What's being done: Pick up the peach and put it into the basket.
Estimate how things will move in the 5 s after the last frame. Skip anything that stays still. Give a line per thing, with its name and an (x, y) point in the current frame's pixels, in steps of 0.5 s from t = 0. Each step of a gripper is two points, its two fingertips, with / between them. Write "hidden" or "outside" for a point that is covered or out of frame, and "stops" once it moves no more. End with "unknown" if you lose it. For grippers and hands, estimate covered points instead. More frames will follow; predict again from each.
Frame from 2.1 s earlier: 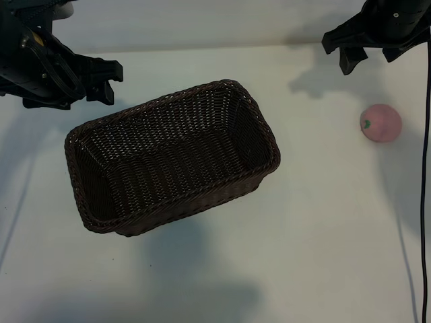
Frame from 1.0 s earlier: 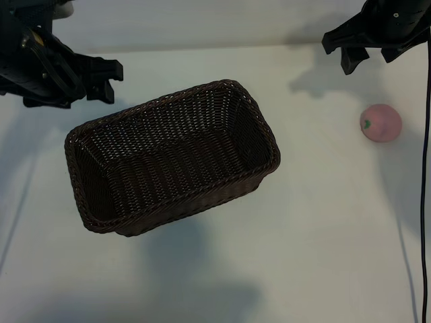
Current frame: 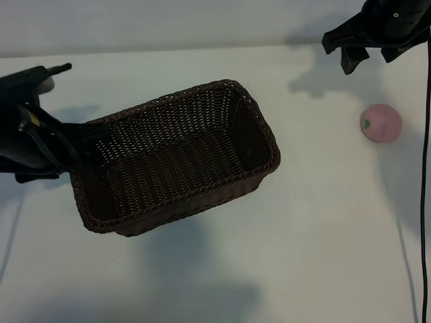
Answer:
dark brown wicker basket: (172, 158) (174, 160) (175, 162) (176, 164) (177, 142) (185, 121) (206, 102) (214, 109) (220, 118) stops
robot's left gripper: (61, 171)/(96, 161) (81, 194)/(113, 185) (94, 192)/(109, 186) (91, 179)/(107, 174) (83, 144)/(98, 138) (98, 97)/(112, 90) (130, 95)/(142, 87) (148, 118)/(160, 110) (149, 118)/(161, 110) (140, 115)/(166, 98) (92, 81)/(125, 70)

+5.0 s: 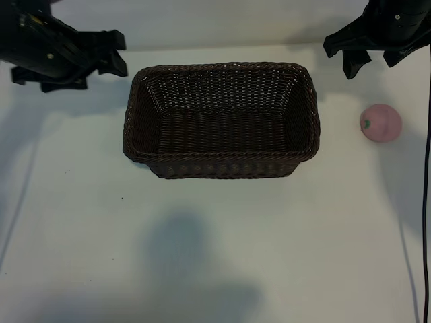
pink peach: (381, 123) (381, 123) (381, 123) (381, 123) (381, 123) (385, 127) (385, 125) (381, 95) (344, 72) (262, 103) (255, 134)
robot's left gripper: (92, 81)/(125, 70) (83, 77)/(115, 67) (82, 80)/(115, 71) (82, 84)/(114, 76) stops
robot's right gripper: (350, 74)/(384, 64) (346, 74)/(381, 65) (344, 67)/(378, 59) (350, 95)/(382, 87) (370, 101)/(402, 98) (360, 122)/(391, 120) (376, 129)/(380, 129) (401, 70)/(404, 69) (331, 58)/(334, 57) (254, 93)/(257, 92) (247, 130)/(260, 125)

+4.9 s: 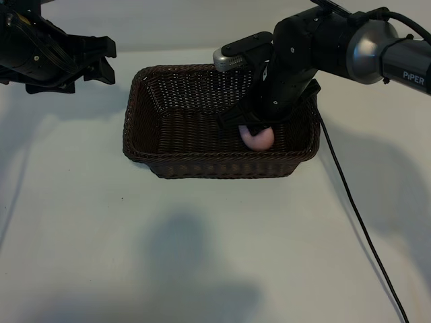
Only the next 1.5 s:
pink peach: (257, 133) (249, 139) stops
robot's right gripper: (250, 129)/(257, 126) (238, 115)/(267, 103) (271, 81)/(301, 70) (293, 70)/(324, 61)

